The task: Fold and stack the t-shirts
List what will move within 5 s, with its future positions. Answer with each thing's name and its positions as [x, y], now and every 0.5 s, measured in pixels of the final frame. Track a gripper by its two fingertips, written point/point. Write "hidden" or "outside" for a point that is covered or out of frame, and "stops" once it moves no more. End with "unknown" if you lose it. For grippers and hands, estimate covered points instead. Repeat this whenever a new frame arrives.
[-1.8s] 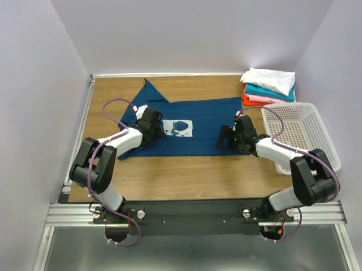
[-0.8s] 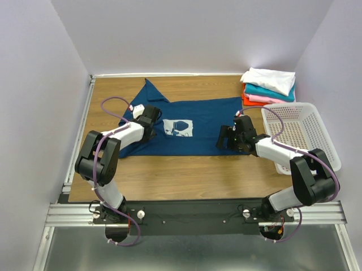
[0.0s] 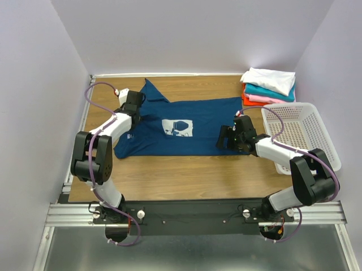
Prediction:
dark blue t-shirt: [180, 127] [180, 127] [180, 126] [180, 127] [177, 131] [177, 134] stops
robot's left gripper: [133, 121]/[133, 121] [139, 112]/[139, 112] [130, 108]/[146, 104] [140, 127]/[155, 122] [135, 140]/[149, 132] [126, 113]/[142, 104] [124, 89]/[138, 82] [130, 89]/[139, 85] [135, 90]/[136, 90] [133, 91]/[133, 91] [129, 93]/[129, 93]
robot's right gripper: [217, 145]/[233, 148] [217, 145]/[233, 147] [218, 145]/[234, 147] [217, 140]/[234, 144] [218, 144]/[234, 149] [219, 128]/[236, 133] [222, 118]/[239, 123] [222, 120]/[239, 125] [223, 120]/[240, 125] [221, 106]/[238, 112] [224, 96]/[240, 100]

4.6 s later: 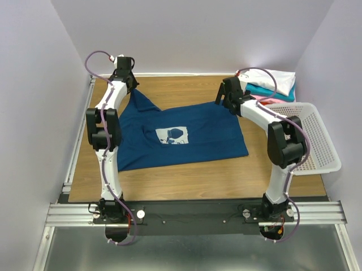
dark blue t-shirt: [178, 135] [178, 136] [178, 136] [178, 137] [178, 138] [179, 140] [179, 141] stops
robot's left gripper: [131, 86]/[131, 86] [129, 98]/[129, 98] [129, 103]/[129, 103] [128, 107]/[128, 107] [126, 112]/[126, 112] [122, 120]/[122, 120] [121, 131]/[121, 131] [120, 139]/[120, 139] [122, 144]/[122, 144] [123, 143]/[123, 143] [127, 149]/[127, 149]
robot's right gripper: [221, 101]/[237, 106] [225, 96]/[240, 99] [230, 99]/[234, 100] [232, 100]/[232, 100] [234, 102]/[234, 102] [237, 102]/[237, 102] [239, 104]/[239, 104] [240, 106]/[240, 106] [243, 122]/[243, 122] [242, 129]/[242, 129] [236, 127]/[248, 130]

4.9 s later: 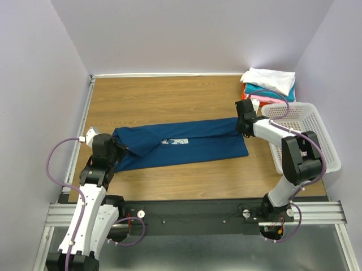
dark blue t-shirt: [179, 144] [179, 144] [179, 144] [179, 144] [179, 144] [179, 144] [179, 144] [179, 144] [179, 144] [178, 135] [180, 139]
robot's left gripper: [126, 146]/[126, 146] [129, 145]/[129, 145] [129, 136]/[129, 136] [128, 137]/[128, 137] [129, 137]/[129, 137] [129, 137]/[129, 137] [134, 147]/[134, 147] [129, 149]/[140, 140] [131, 146]/[143, 135] [137, 125]/[149, 116] [151, 100]/[164, 94]
robot's right gripper: [240, 129]/[244, 130] [210, 128]/[227, 127] [160, 160]/[171, 148] [141, 162]/[146, 152] [142, 156]/[142, 156] [147, 154]/[147, 154] [158, 156]/[158, 156] [163, 157]/[166, 152] [171, 145]/[186, 135] [199, 129]/[215, 128] [195, 148]/[211, 145]

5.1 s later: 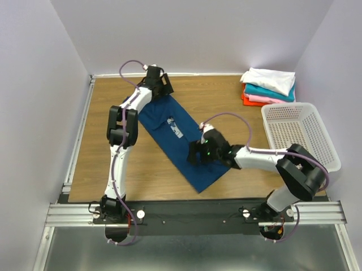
dark blue t-shirt: [180, 140] [179, 147] [179, 147] [181, 145] [185, 139] [189, 133] stops
robot's left gripper: [159, 97]/[171, 92] [174, 96]/[188, 93] [140, 83]/[158, 77] [135, 132]/[150, 125] [140, 134]/[155, 128] [152, 150]/[167, 146] [160, 177]/[173, 172] [167, 184]/[168, 183] [168, 183]/[168, 183] [169, 187]/[169, 187] [170, 186]/[170, 186]
robot's right gripper: [188, 160]/[203, 155] [180, 174]/[194, 166] [177, 119]/[192, 114] [163, 112]/[176, 106] [177, 105]/[191, 101] [186, 101]/[200, 98] [187, 96]/[202, 93] [196, 111]/[211, 110] [200, 157]/[216, 157] [200, 187]/[217, 185] [209, 187]/[217, 186]

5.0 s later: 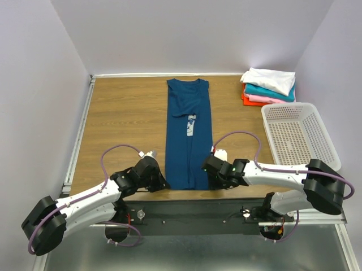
dark blue t-shirt: [189, 135] [191, 138] [190, 141] [189, 126] [190, 121] stops
robot's left gripper: [170, 186]/[170, 186] [170, 188]/[170, 188] [177, 188]/[177, 188] [176, 156]/[176, 156] [173, 129]/[173, 129] [172, 120]/[172, 120] [173, 120]/[173, 120] [165, 113]/[180, 110] [148, 135]/[163, 130] [142, 145]/[157, 139] [150, 148]/[164, 143]
robot's right gripper: [209, 187]/[217, 186] [216, 190]/[216, 190] [213, 186]/[213, 186] [210, 156]/[210, 156] [210, 131]/[210, 131] [209, 124]/[209, 124] [208, 123]/[208, 123] [198, 118]/[215, 119] [179, 135]/[194, 132] [168, 115]/[183, 112] [192, 109]/[210, 110]

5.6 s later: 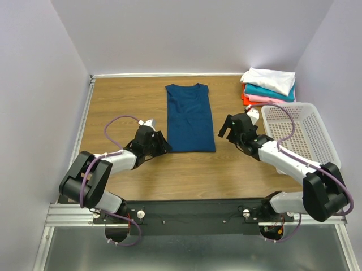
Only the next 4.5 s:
dark blue t-shirt: [190, 119] [191, 119] [190, 119] [189, 119] [189, 124] [188, 133] [187, 132] [186, 129] [185, 124] [186, 123]
robot's left gripper: [166, 149]/[172, 147] [172, 151]/[172, 151] [170, 151]/[170, 151] [170, 151]/[170, 151] [169, 157]/[169, 157] [166, 150]/[166, 150] [161, 134]/[161, 134] [158, 114]/[158, 114] [162, 100]/[162, 100] [165, 100]/[165, 100]
robot's right gripper: [221, 131]/[238, 137] [220, 130]/[236, 137] [212, 146]/[224, 150] [211, 150]/[214, 151] [212, 158]/[212, 158] [213, 155]/[213, 155] [215, 138]/[215, 138] [216, 120]/[216, 120] [215, 111]/[215, 111] [213, 111]/[213, 111]

